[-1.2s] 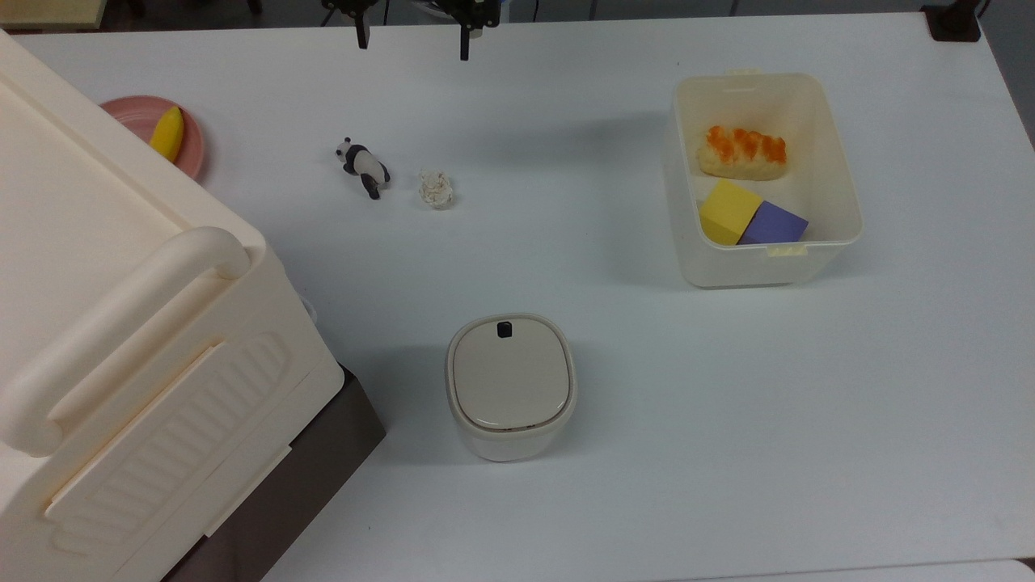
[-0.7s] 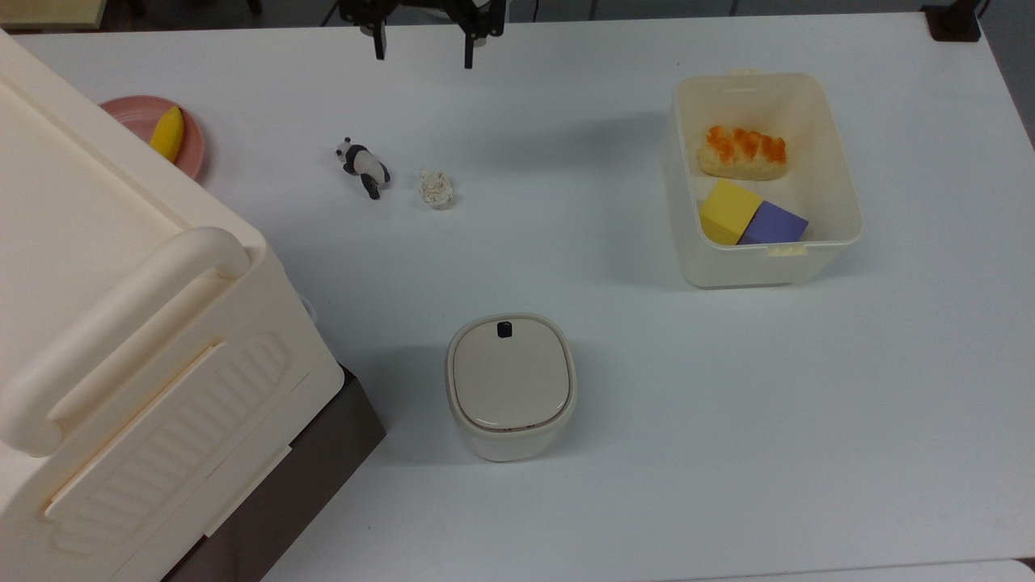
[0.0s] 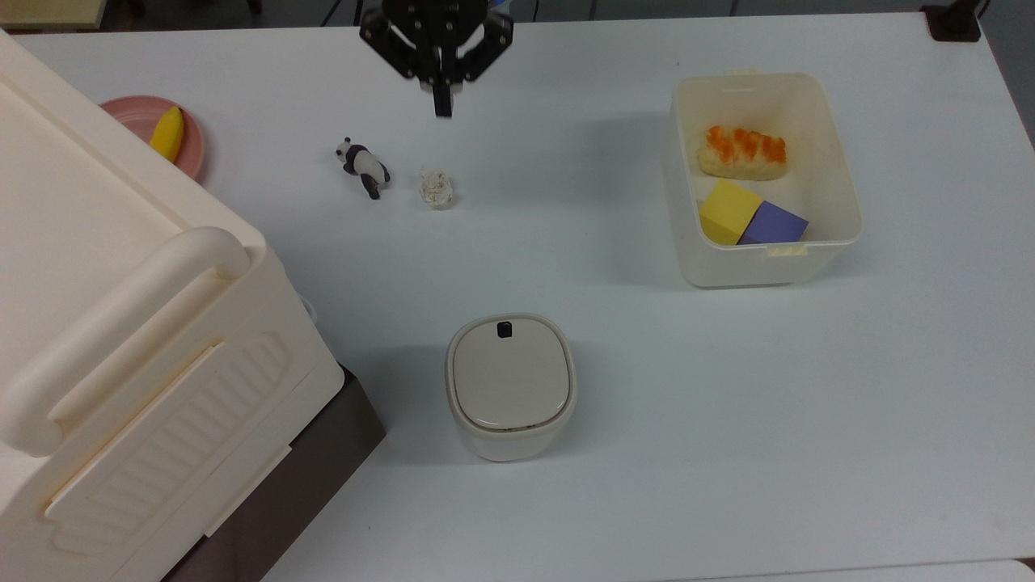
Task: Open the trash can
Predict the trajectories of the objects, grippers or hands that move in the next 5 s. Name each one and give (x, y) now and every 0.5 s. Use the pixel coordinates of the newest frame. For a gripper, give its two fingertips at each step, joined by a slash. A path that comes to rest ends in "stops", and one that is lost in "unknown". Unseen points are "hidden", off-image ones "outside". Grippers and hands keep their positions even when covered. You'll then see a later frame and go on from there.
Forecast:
gripper: (444, 110)/(445, 110) (465, 229)/(466, 229) (492, 289)/(493, 289) (508, 316)/(509, 316) (505, 328)/(506, 328) (506, 332)/(506, 332) (502, 327)/(504, 327) (446, 218)/(502, 213) (368, 67)/(464, 68) (368, 52)/(462, 60) unknown

